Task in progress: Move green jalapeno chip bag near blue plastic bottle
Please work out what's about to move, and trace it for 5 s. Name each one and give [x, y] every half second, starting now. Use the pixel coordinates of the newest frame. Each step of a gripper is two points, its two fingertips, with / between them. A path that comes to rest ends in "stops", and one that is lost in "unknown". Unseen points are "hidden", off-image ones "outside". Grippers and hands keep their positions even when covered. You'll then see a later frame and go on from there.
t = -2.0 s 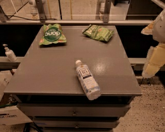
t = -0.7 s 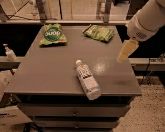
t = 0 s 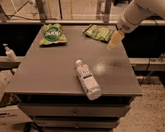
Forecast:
green jalapeno chip bag: [98, 33] [98, 33] [98, 33] [98, 33] [98, 33] [98, 33] [98, 33] [96, 33] [93, 32] stops
robot gripper: [109, 48]/[120, 20] [108, 43]/[120, 18] [107, 43]/[120, 20] [105, 42]/[119, 23] [102, 42]/[118, 26] [101, 42]/[114, 29] [100, 43]/[111, 32] [100, 42]/[111, 32] [100, 42]/[110, 31] [100, 41]/[109, 32] [101, 40]/[107, 33]

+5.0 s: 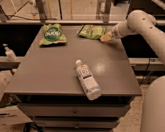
green jalapeno chip bag: [92, 32] [94, 31] [99, 30] [110, 26] [114, 26] [113, 33] [110, 40] [104, 48] [99, 54] [94, 60] [91, 63]
blue-labelled plastic tea bottle: [88, 81] [88, 81] [88, 81] [88, 81] [88, 81] [88, 81] [88, 81] [87, 82] [84, 84] [80, 86] [78, 86]
robot gripper: [101, 40]/[107, 33] [105, 35]/[106, 33] [111, 28]/[112, 27] [120, 17]/[121, 15] [124, 14]/[125, 12] [123, 20]/[124, 18] [120, 27]/[120, 25] [115, 34]/[115, 32] [111, 40]/[111, 38] [107, 47]/[107, 45] [105, 51]/[105, 49]

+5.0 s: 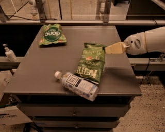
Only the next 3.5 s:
green jalapeno chip bag: [91, 63] [89, 64] [86, 64] [87, 64] [89, 65] [91, 67] [92, 69] [92, 69]
blue-labelled plastic tea bottle: [78, 86] [77, 86] [75, 88] stops
robot gripper: [105, 51]/[105, 49] [105, 53]/[105, 50] [104, 55]/[103, 51] [106, 54]/[105, 50] [107, 54]/[112, 46] [109, 54]/[123, 40] [112, 55]/[129, 34] [123, 56]/[138, 31]

